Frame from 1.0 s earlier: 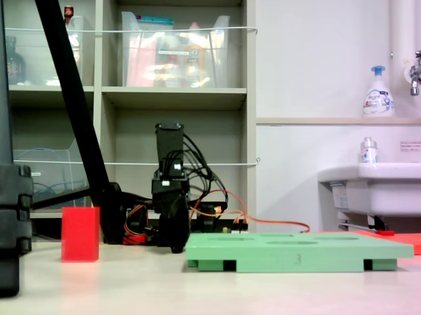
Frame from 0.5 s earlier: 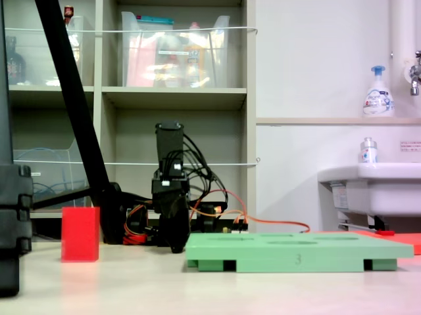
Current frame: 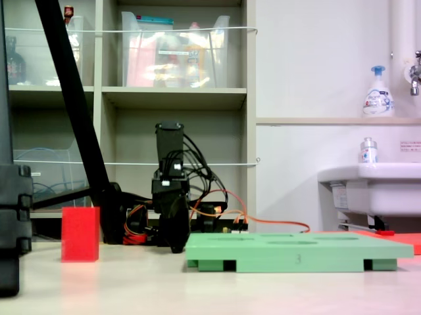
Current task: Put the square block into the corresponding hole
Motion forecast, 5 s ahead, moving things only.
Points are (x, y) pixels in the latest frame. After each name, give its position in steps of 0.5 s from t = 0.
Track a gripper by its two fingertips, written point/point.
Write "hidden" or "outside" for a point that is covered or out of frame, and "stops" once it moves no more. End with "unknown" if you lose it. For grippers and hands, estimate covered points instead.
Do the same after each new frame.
red square block: (80, 234) (80, 234) (80, 234) (80, 234) (80, 234) (80, 234) (81, 234) (87, 233) (91, 232) (130, 218) (194, 195)
black robot gripper: (175, 251)/(179, 251) (155, 240)/(168, 251) (115, 211)/(148, 239) (92, 180)/(142, 212) (69, 161)/(136, 193) (51, 187)/(127, 211) (36, 211)/(118, 233) (55, 226)/(115, 233) (66, 234)/(113, 232) (106, 220)/(151, 219) (173, 195)/(215, 197)

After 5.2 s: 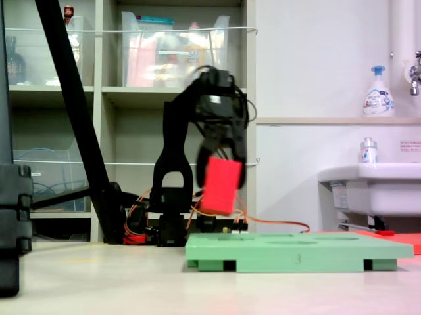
red square block: (220, 186) (248, 199) (277, 212) (280, 216) (279, 224) (278, 228) stops
black robot gripper: (200, 186)/(240, 188) (229, 199)/(268, 201) (257, 213)/(296, 213) (261, 216)/(299, 217) (260, 222)/(298, 223) (253, 225)/(296, 229) (217, 186)/(266, 191) (179, 128)/(225, 129) (129, 162)/(174, 173) (127, 187)/(158, 216) (142, 204)/(158, 232)

